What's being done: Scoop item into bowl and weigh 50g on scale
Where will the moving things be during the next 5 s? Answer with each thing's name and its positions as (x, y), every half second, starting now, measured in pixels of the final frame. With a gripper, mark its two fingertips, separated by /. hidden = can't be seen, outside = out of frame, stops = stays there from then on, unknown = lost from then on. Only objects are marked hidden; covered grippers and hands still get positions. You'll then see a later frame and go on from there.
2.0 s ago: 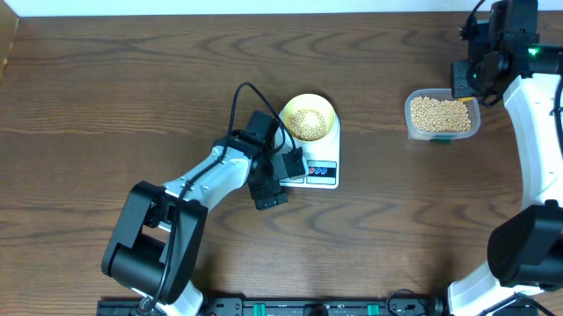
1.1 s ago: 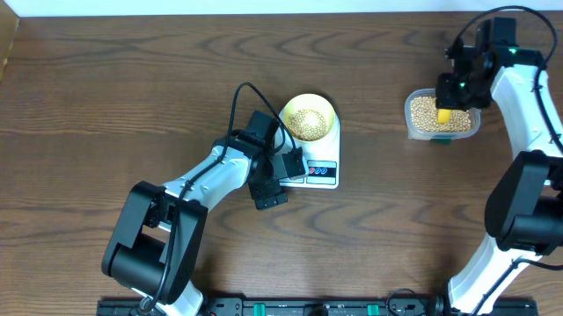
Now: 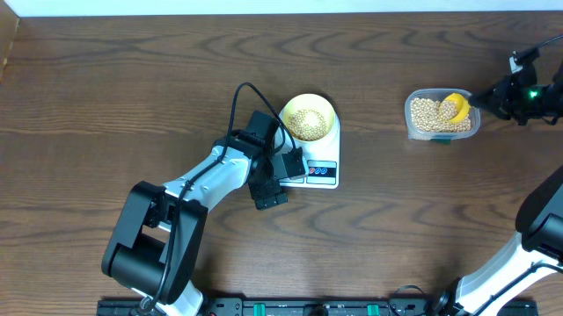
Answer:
yellow measuring scoop: (470, 104) (464, 89) (425, 80) (389, 83) (354, 90) (326, 95) (324, 97) (322, 98) (321, 89) (332, 57) (382, 42)
robot's right gripper: (471, 99)/(471, 99) (467, 85)/(467, 85) (428, 76)/(428, 76) (368, 69)/(368, 69) (325, 79)/(325, 79) (328, 91)/(328, 91) (316, 103)/(316, 103) (319, 98)/(319, 98) (315, 100)/(315, 100) (333, 44)/(333, 44) (410, 8)/(410, 8)

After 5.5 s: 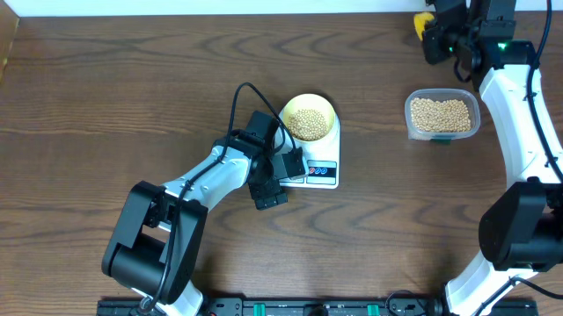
yellow measuring scoop: (433, 26) (449, 95) (446, 100) (443, 104) (469, 97) (466, 96) (450, 103) (444, 103) (450, 97) (449, 85) (400, 72)
robot's right gripper: (429, 32)/(429, 32) (444, 89)/(444, 89) (438, 96)/(438, 96) (435, 98)/(435, 98) (471, 93)/(471, 93) (468, 91)/(468, 91) (444, 100)/(444, 100) (433, 97)/(433, 97) (453, 92)/(453, 92) (457, 80)/(457, 80) (403, 65)/(403, 65)

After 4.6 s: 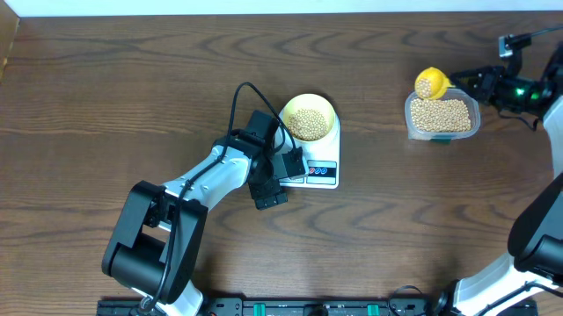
yellow measuring scoop: (449, 83) (388, 69) (348, 75) (331, 79) (325, 81) (325, 81) (325, 81) (325, 81) (324, 78) (347, 59) (400, 51)
robot's right gripper: (451, 77)/(451, 77) (386, 63)/(386, 63) (341, 71)/(341, 71) (334, 72)/(334, 72) (322, 80)/(322, 80) (322, 80)/(322, 80) (322, 80)/(322, 80) (322, 80)/(322, 80) (322, 77)/(322, 77) (349, 54)/(349, 54) (407, 46)/(407, 46)

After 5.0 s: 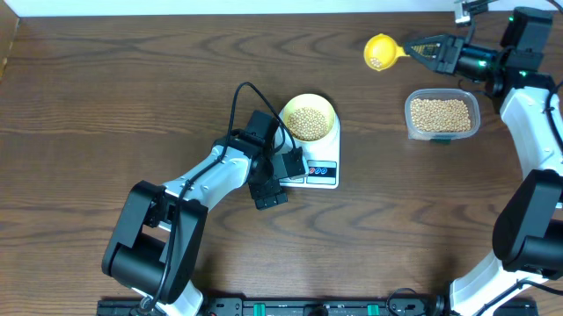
yellow measuring scoop: (399, 51) (411, 35) (418, 18) (384, 44) (339, 69) (332, 73) (330, 76) (350, 60) (384, 33) (417, 7) (463, 78)
robot's right gripper: (405, 46)/(405, 46) (418, 26)/(418, 26) (428, 9)/(428, 9) (379, 41)/(379, 41) (334, 69)/(334, 69) (335, 66)/(335, 66) (321, 79)/(321, 79) (338, 33)/(338, 33) outside outside (461, 75)/(461, 75)

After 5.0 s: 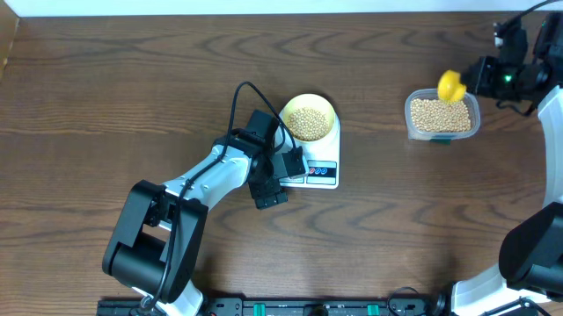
yellow measuring scoop: (466, 83) (458, 102) (463, 106) (468, 110) stops
robot's right gripper: (463, 79)/(463, 79) (453, 95)/(453, 95) (445, 83)/(485, 86) (463, 53)/(508, 53) (453, 54)/(495, 53) stops

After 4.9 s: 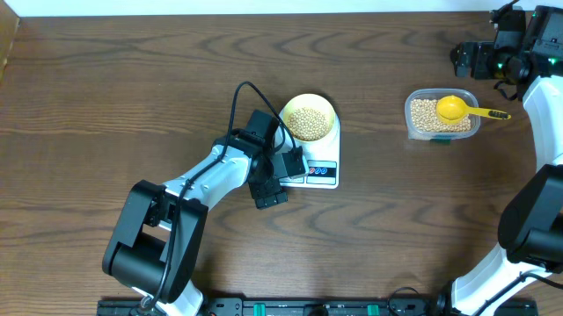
robot's right gripper: (453, 54)/(495, 53) (453, 54)/(495, 53) (453, 54)/(495, 53) (453, 54)/(495, 53) (441, 49)/(484, 46) (437, 19)/(490, 6) (427, 42)/(485, 22) (417, 95)/(477, 72) (417, 143)/(479, 123) (416, 172)/(479, 155) (412, 176)/(470, 160)

